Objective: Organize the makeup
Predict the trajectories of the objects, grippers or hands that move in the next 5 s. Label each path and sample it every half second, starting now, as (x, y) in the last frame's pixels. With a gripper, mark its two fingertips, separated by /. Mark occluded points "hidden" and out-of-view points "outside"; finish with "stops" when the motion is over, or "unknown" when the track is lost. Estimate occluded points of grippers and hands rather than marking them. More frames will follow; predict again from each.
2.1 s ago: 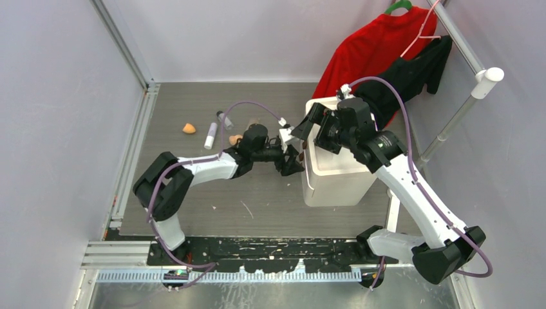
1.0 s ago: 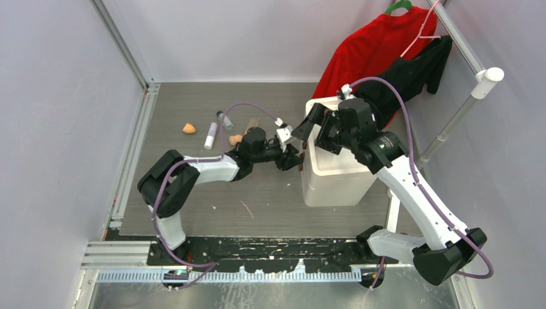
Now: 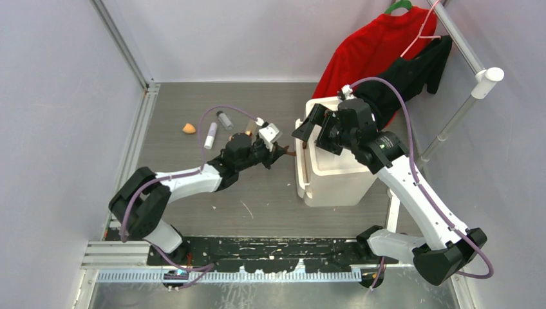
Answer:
white drawer with brown tab: (322, 157) (296, 157) (292, 157) stops
lavender tube with white cap: (211, 136) (211, 136) (211, 136) hidden (211, 136) (211, 136) (207, 127) (229, 124) (275, 145) (283, 159) (282, 160)
robot's left gripper: (284, 149)/(285, 150) (259, 147)/(259, 147) (241, 146)/(252, 151) (215, 127)/(239, 129) (203, 142)/(224, 141) (202, 140)/(219, 140) (207, 138)/(213, 138) (226, 112)/(233, 111) (278, 145)/(284, 145) (269, 135)/(286, 135) (215, 123)/(237, 117)

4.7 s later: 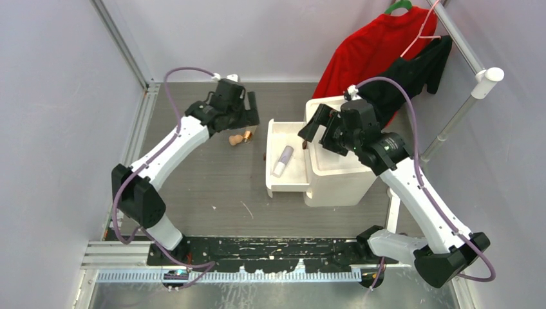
lavender tube with white cap: (282, 160) (282, 160) (282, 160) (282, 160) (282, 160) (282, 160) (292, 165) (301, 170) (304, 171) (303, 170) (300, 169)
clear bottle with black cap: hidden (224, 120) (224, 120) (220, 114) (233, 117) (273, 138) (276, 144) stops
robot's left gripper: (235, 124)/(258, 120) (216, 127)/(237, 121) (216, 124)/(233, 116) (220, 125)/(227, 122) (224, 107)/(232, 104) (273, 139)/(281, 138) (267, 133)/(285, 132) (235, 122)/(254, 123) (244, 122)/(261, 126) (248, 129)/(255, 131) (242, 98)/(250, 98)
robot's right gripper: (300, 133)/(324, 143) (296, 130)/(320, 140) (291, 125)/(315, 135) (290, 124)/(313, 133) (292, 126)/(316, 135) stops

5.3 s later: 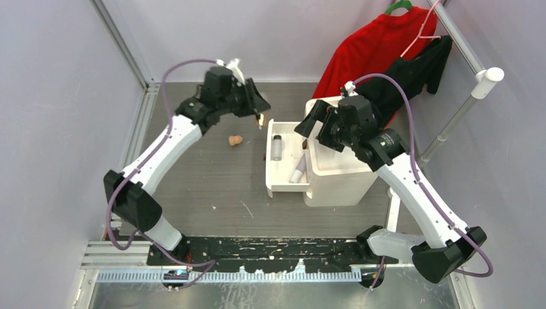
white drawer with brown tab: (292, 157) (292, 157) (292, 157) (292, 157) (297, 157) (305, 156) (309, 158) (313, 162) (312, 162) (315, 162) (330, 161)
clear bottle with black cap: (276, 148) (276, 148) (278, 148) (277, 148) (283, 147) (291, 146) (294, 149) (299, 154) (295, 154) (298, 153) (308, 151)
beige tube with gold cap: (259, 115) (280, 141) (296, 155) (292, 152) (297, 152) (305, 151) (305, 152) hidden (313, 159) (308, 157) hidden
robot's left gripper: (262, 109)/(269, 107) (281, 137)/(291, 134) (260, 122)/(274, 119) (235, 140)/(251, 139) (260, 156)/(275, 156) (267, 152)/(282, 152) (271, 161)/(287, 161) (279, 165)/(294, 165) (259, 150)/(275, 150) (268, 165)/(283, 165) (290, 160)/(304, 160)

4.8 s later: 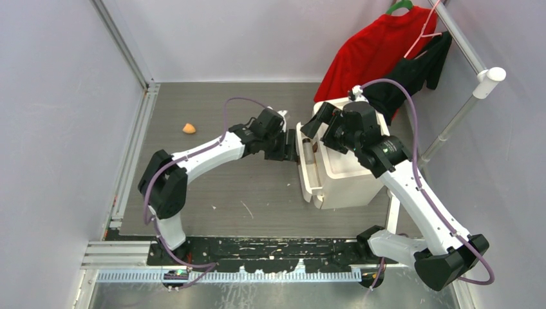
white drawer with brown tab: (325, 160) (335, 161) (336, 161) (336, 161) (336, 161) (336, 161) (336, 161) (336, 161) (333, 161) (328, 161) (328, 161)
white drawer with brown tab: (334, 170) (334, 170) (334, 170) (334, 170) (334, 170) (334, 170) (334, 170) (317, 170) (303, 169) (294, 170) (290, 171)
robot's left gripper: (284, 160)/(299, 160) (300, 159)/(313, 159) (294, 165)/(307, 169) (290, 174)/(298, 185) (300, 169)/(306, 183) (306, 164)/(310, 175) (310, 169)/(310, 169) (290, 168)/(291, 168) (275, 165)/(275, 165) (266, 170)/(266, 171) (254, 163)/(263, 172)

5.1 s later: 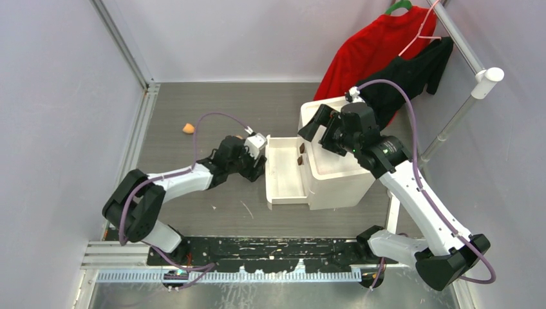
peach gourd-shaped makeup sponge: (235, 139) hidden (235, 139) (234, 141) (253, 137) (282, 157) (289, 166) (293, 167) stops
orange teardrop makeup sponge: (189, 129) hidden hidden hidden (189, 129) (189, 129) hidden (189, 129) (189, 129) (189, 131) (212, 133)
robot's left gripper: (252, 161)/(263, 171) (224, 122)/(245, 124) (227, 141)/(241, 143) (231, 143)/(236, 144) (239, 139)/(241, 139) (268, 154)/(282, 158) (227, 132)/(245, 130) (178, 140)/(195, 130) (178, 135)/(194, 125) (185, 133)/(192, 129) (196, 128)/(202, 126)

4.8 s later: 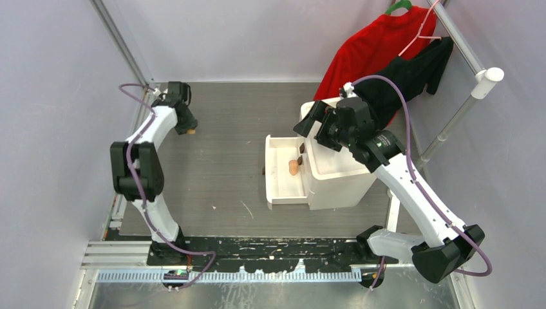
white drawer with brown tab: (290, 171) (290, 171) (290, 171) (290, 171) (299, 171) (317, 171) (325, 171) stops
orange teardrop makeup sponge: (190, 130) (245, 139) (278, 151) (299, 159) hidden hidden hidden hidden hidden hidden hidden
robot's left gripper: (187, 132)/(193, 128) (241, 141)/(246, 140) (271, 151)/(289, 153) (237, 154)/(256, 154) (252, 169)/(270, 171) (271, 164)/(287, 165) (283, 164)/(299, 165) (267, 152)/(283, 150) (285, 161)/(300, 160) (270, 153)/(286, 152) (284, 168)/(299, 169)

